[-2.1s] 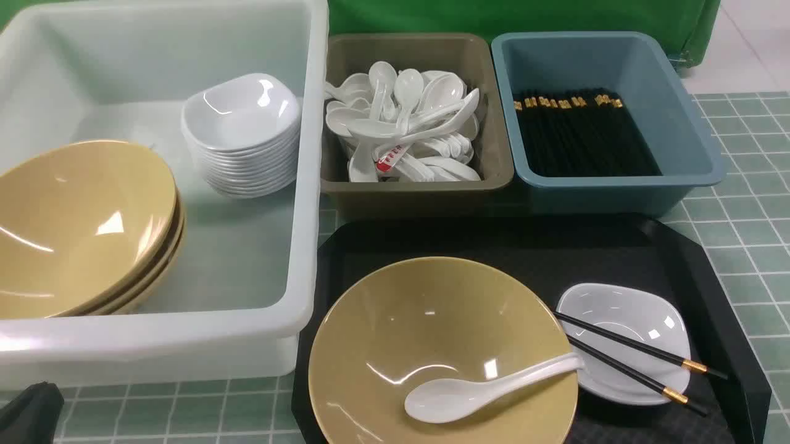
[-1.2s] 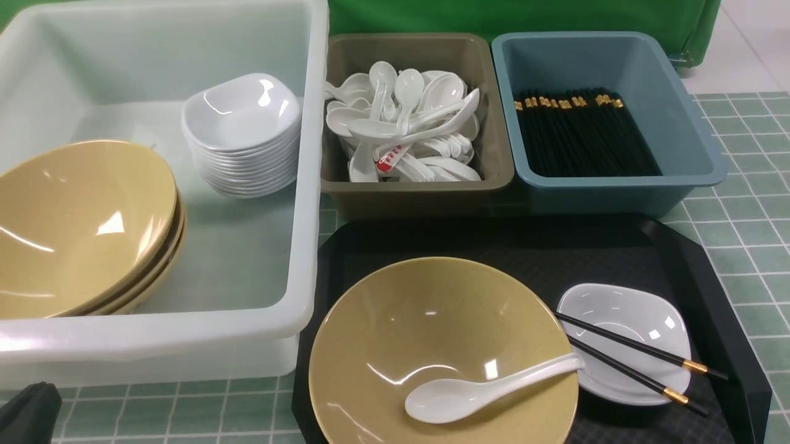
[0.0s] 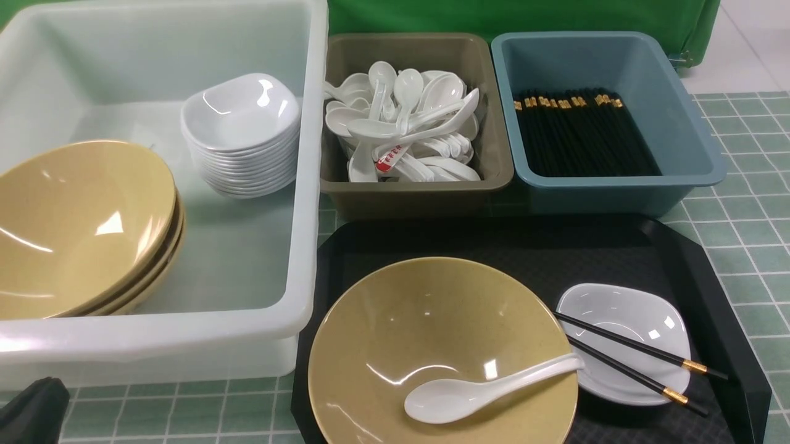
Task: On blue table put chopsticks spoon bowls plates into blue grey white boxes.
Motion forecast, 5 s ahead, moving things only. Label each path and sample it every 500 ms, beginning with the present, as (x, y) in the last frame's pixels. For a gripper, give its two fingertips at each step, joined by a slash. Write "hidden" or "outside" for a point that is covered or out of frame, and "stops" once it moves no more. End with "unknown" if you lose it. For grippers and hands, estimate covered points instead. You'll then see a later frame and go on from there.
black chopstick with gold band: (638, 344) (638, 344) (638, 344) (638, 344) (638, 344) (640, 347) (654, 338) (694, 229) (616, 62) (591, 133) (591, 133)
black chopstick with gold band: (631, 371) (631, 371) (631, 371) (631, 371) (631, 371) (632, 370) (647, 341) (689, 233) (614, 59) (588, 133) (588, 133)
robot's left gripper: (55, 395)/(55, 395) (48, 350)/(48, 350) (40, 293)/(40, 293) (123, 244)/(123, 244) (353, 321)/(353, 321) (355, 314)/(355, 314) (353, 310)/(353, 310) (399, 256)/(399, 256) (464, 108)/(464, 108) (439, 125)/(439, 125) (252, 220)/(252, 220)
robot's right gripper: outside outside outside (741, 302)/(743, 298) (640, 364)/(652, 332) (613, 372)/(624, 328) (632, 375)/(635, 361) (704, 256)/(715, 244) (600, 74)/(614, 73) (574, 110)/(611, 108) (506, 160)/(536, 123)

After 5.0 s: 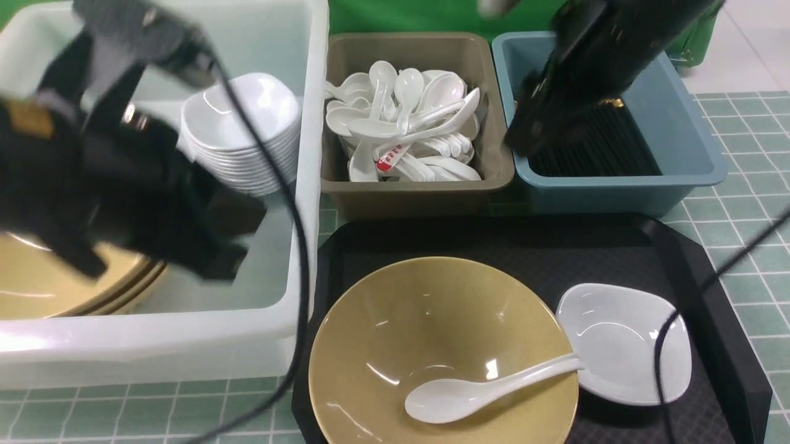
white soup spoon: (484, 390) (484, 390) (472, 370) (440, 274) (404, 158) (382, 90) (381, 91) hidden (381, 91) stops
large yellow bowl: (443, 368) (443, 368) (443, 368) (443, 368) (443, 368) (443, 368) (452, 367) (459, 339) (278, 212) (57, 178) (61, 223)
robot's left gripper: (252, 220)/(252, 220) (280, 328)/(280, 328) (302, 308)/(302, 308) (193, 98)/(193, 98) (290, 198)/(290, 198) (359, 226)/(371, 235) (399, 256)/(427, 293) (414, 284)/(415, 285) (160, 121)/(162, 121) outside outside
robot's right gripper: (506, 160)/(536, 123) (523, 423)/(510, 360) (496, 406)/(492, 386) (452, 189)/(457, 170) (404, 43)/(434, 23) (493, 76)/(509, 61) (601, 154)/(604, 151) (617, 216)/(619, 213) (426, 133)/(429, 126) (375, 191)/(377, 184) (413, 200)/(415, 193)

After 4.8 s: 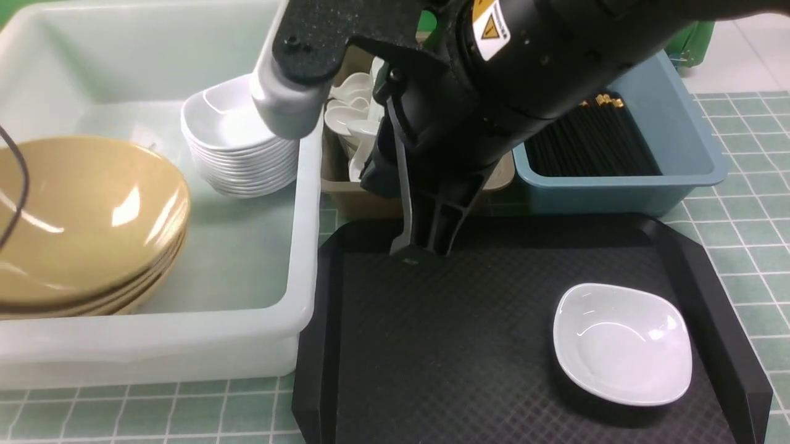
small white dish: (623, 344) (623, 344) (623, 344) (621, 345) (557, 242) (393, 129) (219, 68) (238, 99) (237, 109) stops
robot's left gripper: outside outside (393, 180)/(435, 196) (554, 278)/(593, 304) (595, 303)/(599, 305) (309, 34)/(311, 34) (174, 65)/(176, 65) (175, 81)/(213, 83) (70, 21)/(100, 22) (7, 247)/(7, 247) outside
robot's right gripper: (377, 190)/(378, 183) (481, 159)/(484, 153) (708, 244)/(712, 240) outside outside (585, 190)/(588, 185) (520, 207)/(522, 202) (532, 220)/(535, 215) (555, 242)/(558, 237) (545, 296)/(548, 290) (696, 223)/(700, 216)

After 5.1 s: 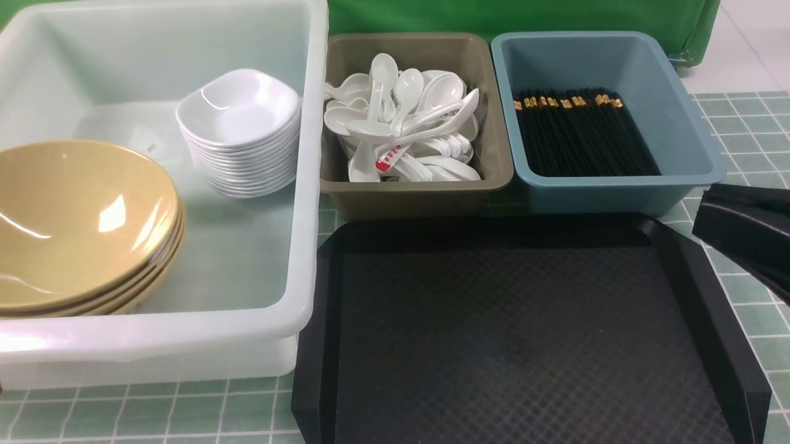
robot's left gripper: outside outside outside outside outside outside outside (29, 391)/(29, 391) (44, 400)/(44, 400) stops
robot's right gripper: (701, 216)/(705, 209) (701, 217)/(706, 207) (748, 251)/(755, 240) outside outside stops

